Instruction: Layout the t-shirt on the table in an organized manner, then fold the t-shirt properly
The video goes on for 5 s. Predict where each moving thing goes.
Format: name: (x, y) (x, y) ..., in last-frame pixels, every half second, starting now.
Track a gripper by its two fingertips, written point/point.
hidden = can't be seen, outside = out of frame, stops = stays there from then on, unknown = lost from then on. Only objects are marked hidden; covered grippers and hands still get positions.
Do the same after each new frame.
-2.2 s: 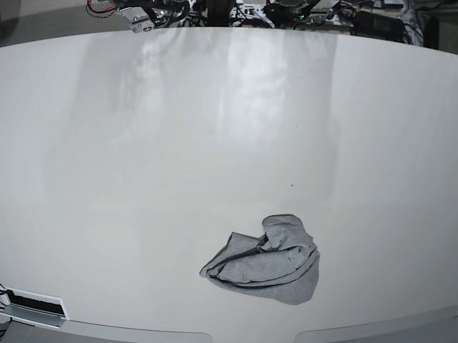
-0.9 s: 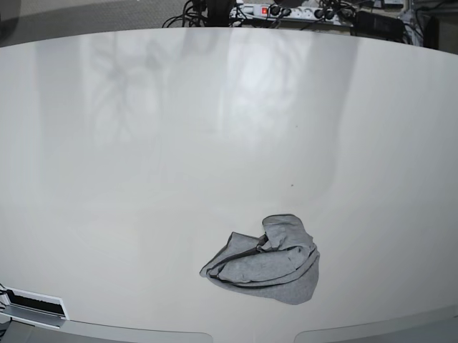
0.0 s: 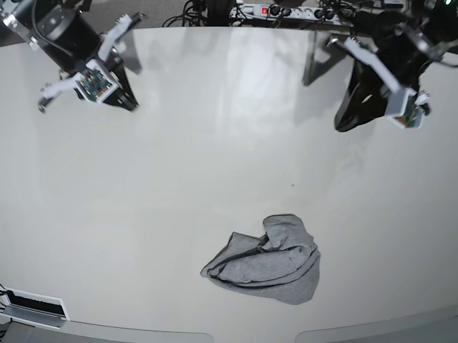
grey t-shirt: (269, 262) (269, 262) (270, 261) (261, 246) (234, 207) (207, 169) (195, 190) (203, 211) (216, 226) (215, 218) (213, 210)
robot's left gripper: (349, 114)/(349, 114) (312, 188)/(311, 188) (319, 274)/(296, 273) (306, 240)/(303, 240) (258, 177)/(255, 176) (241, 141)/(239, 140) (236, 166)/(234, 166) (232, 291)/(230, 292) (234, 277)/(234, 277) (235, 222)/(235, 222) (193, 225)/(192, 225)
robot's right gripper: (140, 102)/(139, 103) (172, 148)/(171, 149) (176, 145)/(175, 146) (170, 136)/(169, 136) (171, 143)/(170, 144) (180, 133)/(157, 152) (164, 201)/(161, 203) (122, 278)/(117, 280) (115, 274)/(84, 285) (200, 203)/(176, 227) (227, 180)/(200, 195)

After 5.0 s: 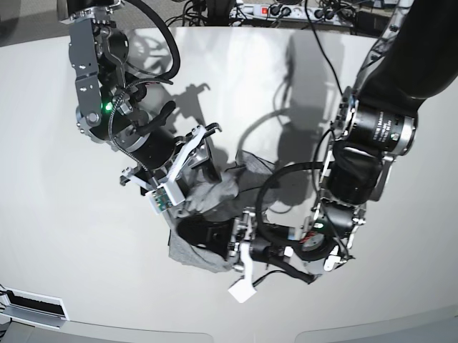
grey t-shirt: (213, 210) (209, 208) (205, 209) (193, 207) (186, 201) (195, 201) (204, 199) (190, 196) (194, 191) (218, 164) (229, 152)
robot's left gripper: (193, 225)/(192, 225) (181, 225)/(181, 225) (241, 288)/(235, 289) (263, 234)/(258, 235) (263, 209)/(258, 210) (274, 216)/(268, 217) (296, 227)/(290, 229) (301, 227)/(295, 229) (302, 233)/(297, 235) (303, 246)/(298, 248) (292, 246)/(287, 248)
robot's right gripper: (227, 180)/(200, 195) (212, 201)/(209, 203) (146, 225)/(143, 226) (94, 239)/(91, 240) (57, 203)/(54, 203) (133, 237)/(131, 239) (159, 206)/(157, 209) (57, 198)/(54, 199) (135, 227)/(132, 229) (272, 115)/(271, 120) (224, 194)/(195, 232)

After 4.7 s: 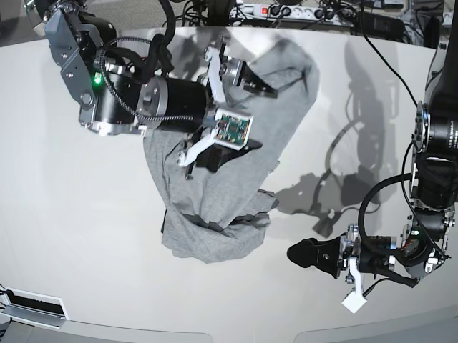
grey t-shirt: (228, 154) (230, 152) (232, 149) (233, 149) (233, 149) (233, 149) (233, 153) (238, 164) (237, 152) (208, 155) (190, 159)
robot's left gripper: (303, 246)/(297, 248) (260, 245)/(260, 245) (179, 201)/(179, 201) (169, 185)/(169, 185) (235, 225)/(235, 225) (221, 148)/(221, 147) (240, 126)/(239, 126) (284, 131)/(283, 130) (255, 103)/(254, 103) (263, 116)/(263, 116) (317, 179)/(316, 178)
robot's right gripper: (279, 92)/(266, 139) (194, 237)/(183, 248) (180, 247)/(179, 248) (191, 266)/(191, 266) (177, 265)/(176, 265) (209, 254)/(208, 254) (185, 225)/(184, 225) (172, 232)/(171, 232) (232, 220)/(231, 221) (155, 196)/(154, 196) (114, 195)/(113, 196)

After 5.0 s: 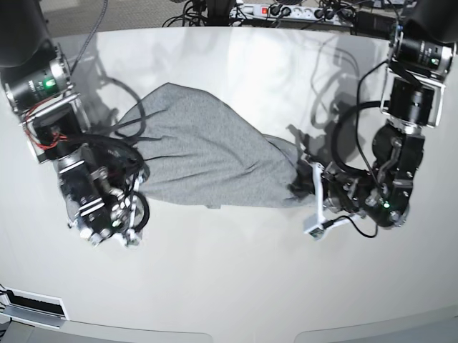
grey t-shirt: (190, 159) (190, 159) (190, 159) (190, 159) (190, 159) (179, 157) (190, 163) (212, 171) (219, 170) (256, 181) (253, 178)
robot's left gripper: (317, 179)/(316, 178) (284, 166)/(284, 166) (320, 166)/(320, 166) (314, 146)/(314, 146) (336, 160)/(317, 173) (281, 158)/(280, 159) (279, 214)/(278, 214) (332, 212)/(331, 211) (337, 216)/(336, 216) (377, 243)/(376, 242) (366, 227)/(365, 227)
robot's right gripper: (114, 195)/(113, 196) (124, 240)/(123, 240) (110, 237)/(109, 237) (109, 233)/(109, 233) (111, 234)/(110, 234) (111, 234)/(110, 234) (110, 225)/(109, 226) (116, 197)/(96, 198) (119, 203)/(118, 203) (85, 261)/(84, 261) (143, 201)/(127, 199)

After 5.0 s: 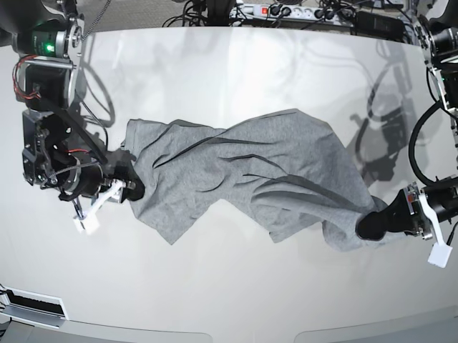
grey t-shirt: (253, 178) (255, 178) (245, 194) (256, 233) (248, 204) (239, 176) (252, 257) (242, 218) stops
robot's left gripper: (366, 227)/(365, 227) (364, 219)/(364, 219) (365, 223)/(365, 223) (412, 275)/(411, 274) (426, 273)/(425, 272) (395, 221)/(395, 220) (439, 291)/(438, 290) (436, 250)/(416, 250) (405, 196)/(388, 191) (397, 177)/(381, 172) (396, 178)/(380, 173)
robot's right gripper: (143, 201)/(127, 199) (160, 199)/(155, 199) (134, 253)/(132, 254) (88, 287)/(86, 289) (35, 261)/(33, 263) (90, 215)/(88, 217) (93, 321)/(89, 324) (105, 276)/(84, 283) (146, 174)/(128, 186) (153, 175)/(142, 199) (135, 179)/(124, 201)

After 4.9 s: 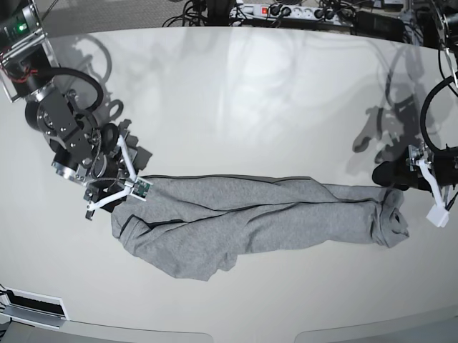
grey t-shirt: (242, 218) (242, 218) (246, 218) (243, 214) (229, 206) (225, 203) (225, 203) (225, 203) (225, 204) (222, 204) (227, 222)
robot's left gripper: (396, 178)/(380, 173) (396, 178)/(380, 173) (390, 182)/(381, 178) (412, 191)/(406, 188) (404, 152)/(387, 144) (394, 182)/(375, 164) (360, 181)/(350, 154) (348, 201)/(340, 176) (344, 183)/(344, 181) (351, 225)/(350, 224) (396, 257)/(395, 255)
robot's right gripper: (138, 177)/(127, 199) (152, 178)/(139, 199) (147, 190)/(145, 193) (135, 216)/(134, 219) (141, 201)/(139, 203) (141, 182)/(140, 185) (142, 184)/(140, 187) (142, 184)/(140, 187) (142, 184)/(140, 187) (138, 184)/(136, 187) (83, 243)/(81, 245)

